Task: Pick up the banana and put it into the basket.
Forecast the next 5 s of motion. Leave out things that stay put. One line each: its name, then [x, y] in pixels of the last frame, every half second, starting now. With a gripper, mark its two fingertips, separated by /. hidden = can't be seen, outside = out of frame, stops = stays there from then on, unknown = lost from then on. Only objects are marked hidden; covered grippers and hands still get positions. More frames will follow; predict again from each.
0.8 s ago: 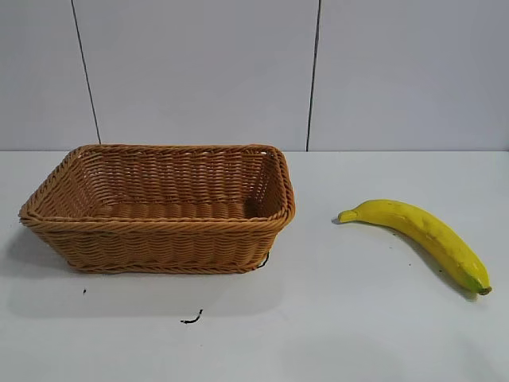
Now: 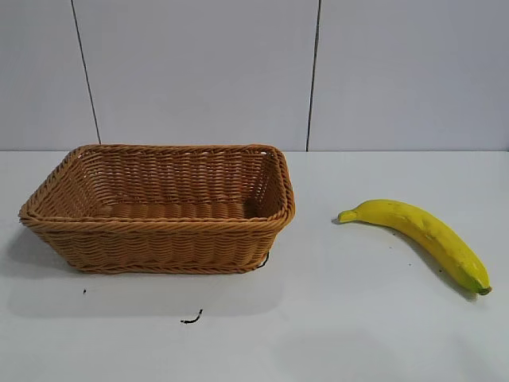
yellow banana: [424, 233] [424, 233] [424, 233] [424, 233] [424, 233] [425, 221] [428, 193] [431, 166] [350, 108] [256, 47] [180, 113]
black robot gripper: outside outside outside [447, 149]/[503, 138] [416, 213]/[473, 196] [403, 235]/[457, 217] [413, 206]/[457, 189] [423, 177]/[457, 162] [344, 122]/[375, 106] [254, 64]/[282, 46] [168, 124]/[195, 116]

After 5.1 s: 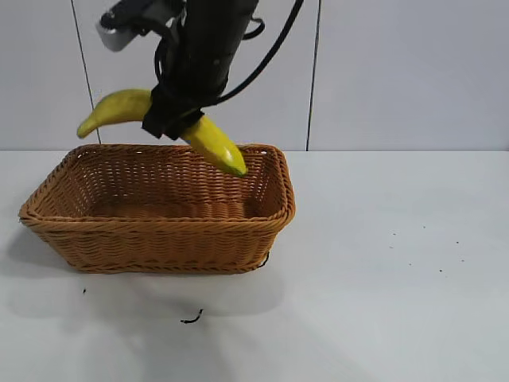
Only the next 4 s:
yellow banana: [169, 126] [165, 163] [172, 186] [178, 209] [180, 213] stops
black robot gripper: [154, 136]/[181, 131] [151, 175]/[178, 168] [179, 143]/[223, 130] [206, 112]/[267, 92] [314, 86]/[380, 75] [390, 123]/[439, 115] [456, 172]/[484, 165] [493, 199]/[507, 193] outside

